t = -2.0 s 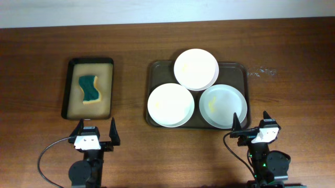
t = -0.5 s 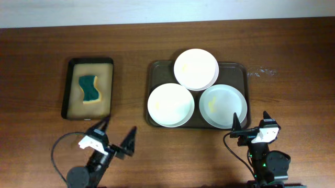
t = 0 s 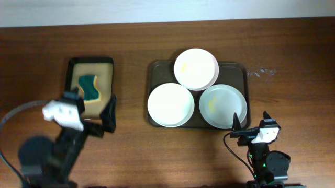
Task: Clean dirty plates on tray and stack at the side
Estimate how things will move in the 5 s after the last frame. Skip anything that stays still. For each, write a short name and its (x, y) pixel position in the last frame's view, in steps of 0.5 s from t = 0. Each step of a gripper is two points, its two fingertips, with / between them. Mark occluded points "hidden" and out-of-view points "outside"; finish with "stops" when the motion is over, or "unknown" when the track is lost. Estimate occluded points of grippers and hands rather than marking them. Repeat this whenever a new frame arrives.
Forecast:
green and yellow sponge: (90, 89) (90, 89) (90, 89) (91, 91) (91, 91) (90, 90) (89, 89) (89, 90) (89, 86) (93, 84) (87, 78)
robot's left gripper: (79, 89)/(113, 95) (71, 61)/(98, 56) (85, 84)/(100, 80) (89, 91)/(95, 90) (81, 96)/(104, 90) (83, 97)/(103, 92) (82, 92)/(100, 87) (87, 98)/(97, 95) (86, 82)/(86, 82) (97, 92)/(97, 92) (95, 90)/(95, 90)

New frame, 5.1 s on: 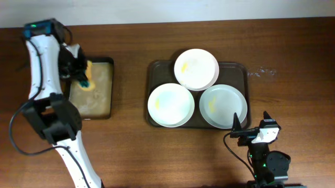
green and yellow sponge: (85, 76) (121, 76) (165, 101) (175, 108) (166, 104) (157, 101) (146, 100) (120, 79) (117, 79) (105, 79) (88, 79)
cream white plate: (171, 105) (171, 105) (171, 105) (171, 105) (169, 104) (166, 103) (164, 103) (164, 101) (163, 103) (164, 92) (168, 72)
pale blue plate: (223, 106) (223, 106) (223, 106) (223, 106) (221, 106) (218, 106) stops
large dark serving tray: (198, 95) (198, 95) (198, 95) (198, 95) (197, 94) (193, 94) (191, 95) stops
robot's left gripper: (88, 80)/(88, 80) (168, 92)/(168, 92) (175, 105)/(175, 105) (172, 111)/(182, 109) (154, 112)/(154, 112) (167, 101)/(167, 101) (141, 89)/(141, 89) (120, 84)/(120, 84) (115, 84)/(115, 84) (101, 84)/(101, 84) (86, 85)/(86, 85)
robot's right gripper: (236, 114)/(263, 112) (236, 114)/(263, 112) (224, 117)/(249, 109) (232, 102)/(260, 90) (225, 99)/(249, 96) (219, 97)/(240, 96) (221, 82)/(240, 83) (180, 88)/(192, 87) (183, 97)/(183, 97) (185, 79)/(185, 79) (185, 58)/(185, 58)

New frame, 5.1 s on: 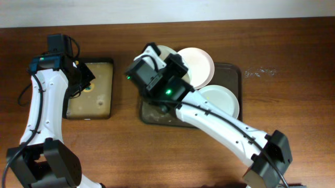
green and yellow sponge: (85, 79) (85, 80) (85, 80) (85, 80) (85, 80) (91, 77) (117, 76) (156, 86) (159, 92) (135, 76) (91, 71)
cream white plate: (169, 68) (169, 72) (260, 58) (272, 71) (271, 77) stops
pale pink plate: (192, 68) (192, 68) (192, 68) (192, 68) (192, 68) (182, 72) (173, 83) (170, 95) (169, 96) (169, 95) (171, 93)
robot's left gripper: (86, 85)/(86, 85) (86, 86)/(86, 86) (86, 86)/(86, 86) (86, 86)/(86, 86) (86, 86)/(87, 86) (87, 86)/(87, 86) (119, 81)/(119, 81) (168, 94)/(168, 94) (151, 102)/(151, 102) (133, 76)/(134, 76) (86, 77)/(86, 77)
robot's right gripper: (179, 56)/(179, 56) (186, 62)/(186, 62) (283, 68)/(283, 68) (282, 74)/(299, 86) (206, 62)/(219, 64) (204, 72)/(213, 74) (192, 86)/(192, 86) (192, 90)/(192, 90) (189, 90)/(189, 90) (191, 84)/(191, 84) (187, 66)/(196, 61)

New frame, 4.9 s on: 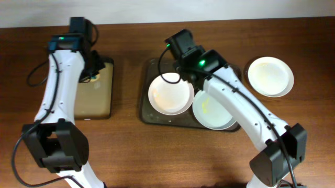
pale pink plate: (171, 93) (171, 93) (172, 79) (173, 64) (199, 59) (249, 58) (275, 69) (272, 76) stops
robot's right gripper: (191, 60)/(193, 59) (188, 83)/(196, 81) (193, 88)/(193, 88) (185, 51)/(185, 51) (186, 52)/(186, 52) (287, 65)/(288, 65) (282, 70)/(299, 79) (230, 93)/(245, 94) (231, 108)/(243, 109) (224, 106)/(234, 108) (231, 102)/(244, 102)

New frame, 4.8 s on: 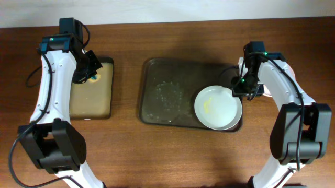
green and yellow sponge: (91, 69) (92, 69) (101, 64) (149, 80) (173, 94) (168, 91) (175, 87) (156, 82) (110, 71) (92, 84) (90, 87)
pale blue plate: (218, 108) (218, 108) (210, 107) (192, 102) (180, 99) (178, 100) (179, 101) (182, 102) (187, 88) (185, 84) (192, 77)
robot's left gripper: (92, 75)/(92, 75) (93, 75)/(93, 75) (101, 71)/(102, 71) (166, 90)/(166, 90) (176, 103)/(176, 103) (159, 92)/(159, 92) (182, 101)/(182, 101) (157, 99)/(157, 99) (111, 75)/(111, 75) (89, 88)/(94, 85) (84, 85)/(99, 76)
robot's right gripper: (234, 96)/(246, 96) (230, 108)/(241, 108) (223, 107)/(231, 108) (204, 98)/(205, 98) (202, 98)/(202, 98) (200, 101)/(200, 101) (200, 101)/(200, 101) (200, 102)/(200, 102) (210, 86)/(210, 86) (205, 75)/(205, 75) (204, 64)/(204, 64)

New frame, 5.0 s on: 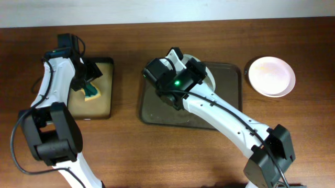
pale blue plate: (192, 77) (206, 77) (241, 71) (278, 67) (272, 76) stops
robot's left gripper: (84, 85)/(99, 76) (76, 80)/(97, 66) (76, 80)/(97, 66) (76, 80)/(97, 66) (76, 80)/(97, 66) (76, 80)/(97, 66) (76, 80)/(97, 66) (76, 80)/(97, 66) (76, 80)/(97, 66) (76, 80)/(97, 66) (72, 77)/(95, 63)
robot's right gripper: (204, 64)/(204, 64) (211, 68)/(211, 68) (279, 72)/(279, 72) (299, 78)/(301, 80) (288, 74)/(311, 92) (249, 108)/(279, 115) (250, 116)/(281, 116) (233, 114)/(261, 107) (235, 113)/(262, 113) stops

